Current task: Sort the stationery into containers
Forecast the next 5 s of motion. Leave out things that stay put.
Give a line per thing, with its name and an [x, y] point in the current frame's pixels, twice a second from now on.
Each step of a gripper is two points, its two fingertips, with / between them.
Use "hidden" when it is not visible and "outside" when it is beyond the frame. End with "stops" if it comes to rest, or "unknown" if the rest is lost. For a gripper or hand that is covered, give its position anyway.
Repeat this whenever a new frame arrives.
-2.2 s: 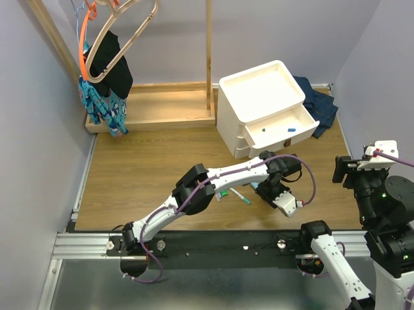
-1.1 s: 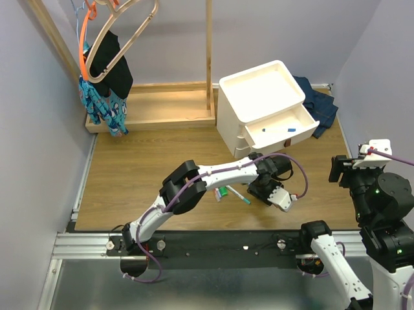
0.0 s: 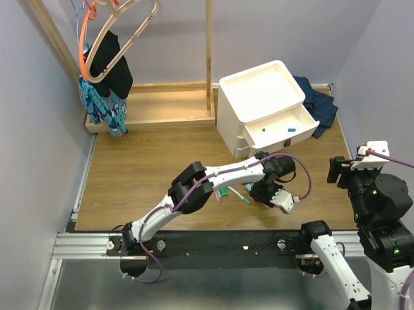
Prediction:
light blue highlighter: [259, 194] [271, 201] hidden hidden hidden [276, 136] stops
white marker with blue cap: [279, 130] [279, 130] hidden hidden hidden hidden [276, 121] [283, 130] stops
robot's left gripper: [260, 196]/[256, 202] [267, 204]/[264, 208] [304, 175]/[301, 182] [286, 125]/[286, 131] [282, 118]/[285, 135] [224, 121]/[232, 140] [204, 162]/[213, 167] [211, 173]/[218, 173] [212, 181]/[216, 181] [211, 186]/[214, 186] [212, 189]/[216, 189]
robot's right gripper: [333, 158]/[357, 157] [335, 158]/[359, 157] [343, 158]/[368, 159] [346, 158]/[371, 160] [346, 158]/[371, 160] [340, 160]/[364, 162] [333, 156]/[354, 156] [338, 154]/[360, 154] [336, 156]/[357, 157] [332, 159]/[352, 159] [331, 162]/[352, 162]

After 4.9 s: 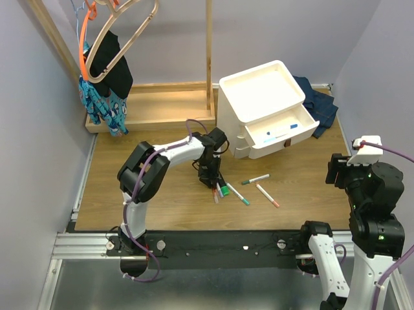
red pen: [213, 189] [213, 191] [214, 176] [243, 159] hidden [274, 132] stops
robot's left gripper: [211, 188]/[215, 188] [213, 191]/[213, 191] [215, 177]/[215, 177] [266, 134]/[266, 134] [274, 129]/[274, 129] [249, 112]/[257, 128] [199, 164]/[210, 172] [209, 173]/[220, 177] [212, 175]/[223, 179] [210, 177]/[219, 180] [207, 183]/[211, 184]

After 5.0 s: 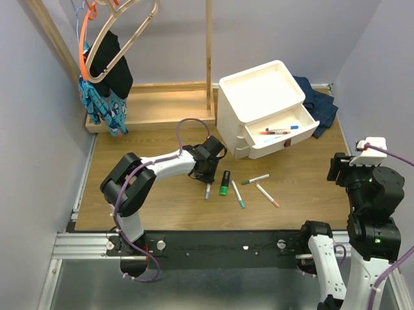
white marker with lavender cap: [209, 185] [203, 169] [248, 112] [270, 118] [267, 132] [269, 135] stops
black highlighter with green cap: [225, 183] [225, 183] [225, 183] [225, 183] [225, 183] [225, 183] [225, 183] [224, 182] [223, 181] [222, 181] [243, 156]
robot's left gripper: [207, 184]/[210, 185] [204, 169]/[204, 169] [249, 110]/[249, 110] [271, 117]/[271, 117] [269, 111]/[274, 120] [212, 128]/[228, 141] [206, 166]/[220, 174] [216, 174]/[230, 182] [216, 178]/[227, 184] [219, 184]/[224, 187] [235, 156]/[239, 161]
robot's right gripper: [334, 158]/[355, 159] [330, 158]/[351, 159] [328, 150]/[348, 151] [329, 148]/[348, 149] [330, 147]/[350, 148] [329, 146]/[349, 148] [329, 147]/[349, 149] [330, 149]/[350, 150] [330, 150]/[350, 152] [330, 150]/[349, 152] [326, 148]/[345, 149]

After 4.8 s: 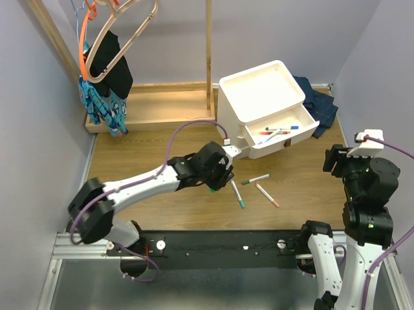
black highlighter with green cap: [221, 181] [268, 127] [274, 136] [263, 128] [258, 125] [258, 125] [258, 125] [258, 125] [258, 125] [258, 125] hidden
robot's left gripper: [221, 181]/[225, 185] [266, 125]/[269, 131] [275, 119]/[281, 131] [236, 133]/[249, 145] [219, 173]/[229, 178] [216, 191]/[225, 195] [235, 187]/[232, 199] [238, 192]/[229, 198] [239, 194]/[233, 198] [235, 198]/[235, 198] [251, 192]/[251, 192]

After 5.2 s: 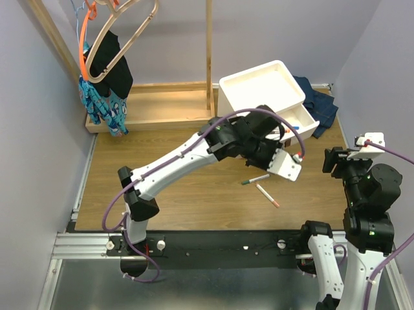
robot's left gripper: [273, 164]/[273, 164] [288, 135]/[288, 135] [284, 120]/[285, 129] [267, 171]/[263, 187] [272, 196]/[265, 205] [280, 198]/[274, 204] [273, 201]/[269, 206] [272, 202]/[269, 205] [282, 198]/[282, 199] [304, 139]/[304, 140] [287, 121]/[288, 130]
robot's right gripper: [328, 148]/[347, 148] [331, 147]/[351, 148] [332, 147]/[352, 148] [330, 148]/[350, 149] [338, 146]/[359, 148] [342, 148]/[365, 150] [341, 148]/[365, 150] [341, 148]/[365, 150] [343, 146]/[367, 150] [329, 143]/[351, 147] [329, 141]/[351, 146]

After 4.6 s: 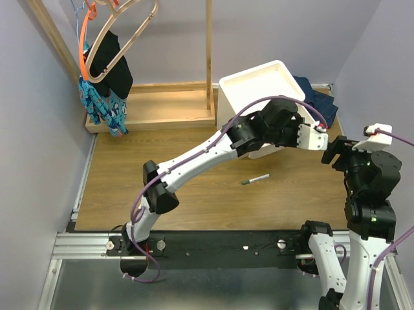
white marker with dark green cap: [256, 180] [256, 180] [256, 180] [256, 180] [256, 180] [256, 180] [256, 178] [256, 178] [256, 179] [252, 181] [249, 170]
robot's left gripper: [299, 133]/[299, 133] [288, 120]/[289, 131] [230, 142]/[237, 158] [232, 167]/[236, 179] [246, 168]/[250, 178] [254, 181]/[257, 190] [257, 181]/[260, 190] [255, 171]/[258, 180] [254, 176]/[255, 182] [251, 181]/[251, 182] [239, 180]/[239, 182]
robot's right gripper: [328, 142]/[351, 146] [329, 141]/[351, 146] [318, 146]/[337, 146] [317, 140]/[337, 137] [317, 139]/[336, 136] [317, 140]/[336, 136] [312, 143]/[330, 141] [311, 144]/[329, 141] [309, 144]/[326, 142] [309, 142]/[326, 140] [309, 138]/[327, 136]

